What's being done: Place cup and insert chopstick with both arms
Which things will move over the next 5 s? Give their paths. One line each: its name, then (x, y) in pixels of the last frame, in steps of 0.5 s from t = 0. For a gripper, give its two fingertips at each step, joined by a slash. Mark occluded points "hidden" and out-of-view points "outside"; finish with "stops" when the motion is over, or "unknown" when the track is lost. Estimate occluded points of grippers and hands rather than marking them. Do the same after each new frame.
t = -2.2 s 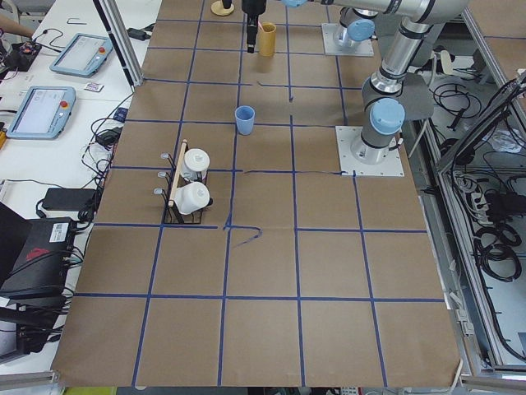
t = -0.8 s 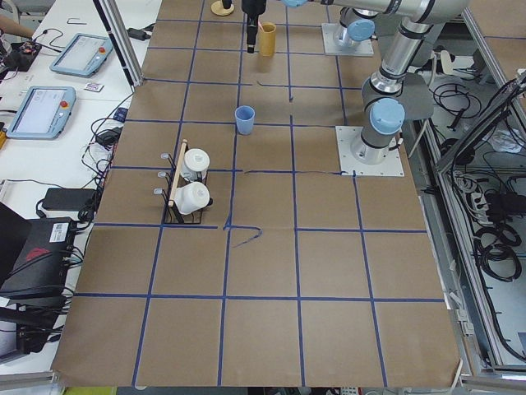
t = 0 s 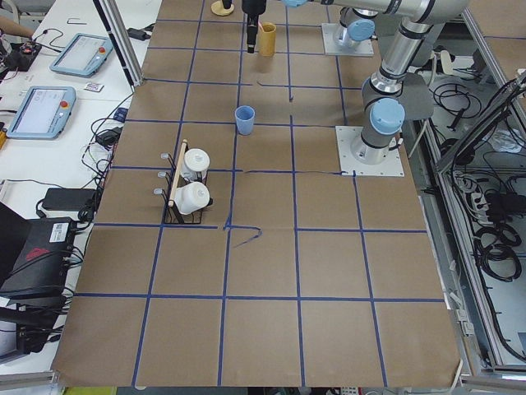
light blue cup: (245, 120) (245, 120) (245, 120) (245, 120) (245, 120) (245, 120) (245, 120) (245, 117) (246, 107) (247, 97) (251, 86)
robot's left gripper: (251, 54)/(252, 39) (251, 54)/(252, 39) (251, 54)/(252, 39) (253, 63)/(253, 47) (248, 92)/(249, 77) (248, 111)/(249, 96) (248, 115)/(249, 102) (248, 112)/(249, 108) (246, 108)/(246, 108) (240, 97)/(240, 97) (250, 76)/(250, 75)
robot's right gripper: outside outside outside outside (251, 2)/outside (251, 10)/outside (252, 13)/(256, 3) (255, 17)/(257, 10) (254, 17)/(256, 12) stops

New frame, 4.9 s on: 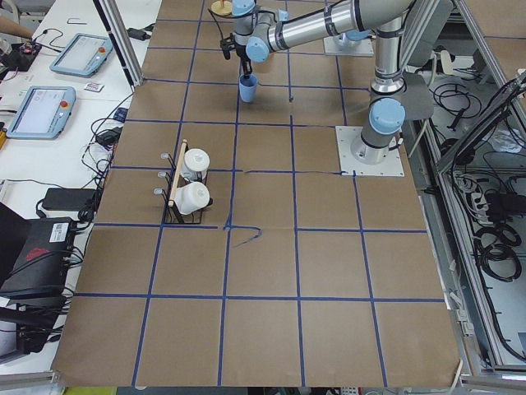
light blue cup: (247, 88) (268, 78) (283, 72) stops
pink chopstick: hidden hidden (259, 20) (264, 15) (268, 15) (268, 23) (264, 32) (270, 43) (272, 47) (271, 46) (268, 44)
robot's left gripper: (246, 80)/(246, 79) (273, 66)/(273, 65) (282, 64)/(281, 63) (284, 69)/(281, 63) (277, 60)/(271, 48) (257, 45)/(255, 30) (245, 51)/(246, 36) (251, 58)/(254, 42) stops
robot's right gripper: (253, 17)/(254, 14) (252, 14)/(252, 13) (249, 6)/(250, 5) outside outside outside (252, 8)/(253, 7) (260, 24)/(261, 23) (264, 28)/(265, 27) (261, 27)/(262, 26) (260, 24)/(261, 23)

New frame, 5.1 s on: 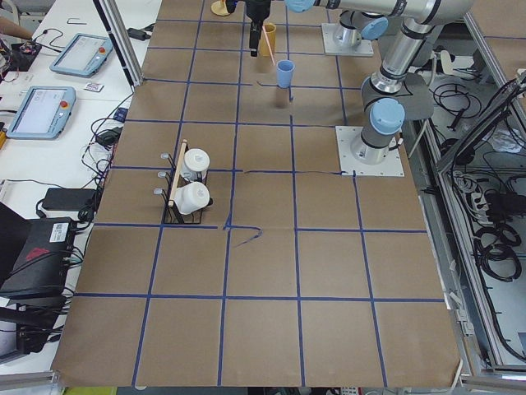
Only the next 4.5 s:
pink chopstick: (268, 44) (271, 42) (273, 40) (275, 41) (276, 46) (276, 51) (277, 56) (278, 62) stops
robot's right gripper: (261, 24)/(261, 23) (265, 22)/(266, 21) (264, 19)/(265, 18) (267, 19)/(268, 18) (268, 24)/(269, 23) (270, 29)/(271, 28) (265, 31)/(271, 23) (260, 22)/(264, 9) (255, 0)/outside outside

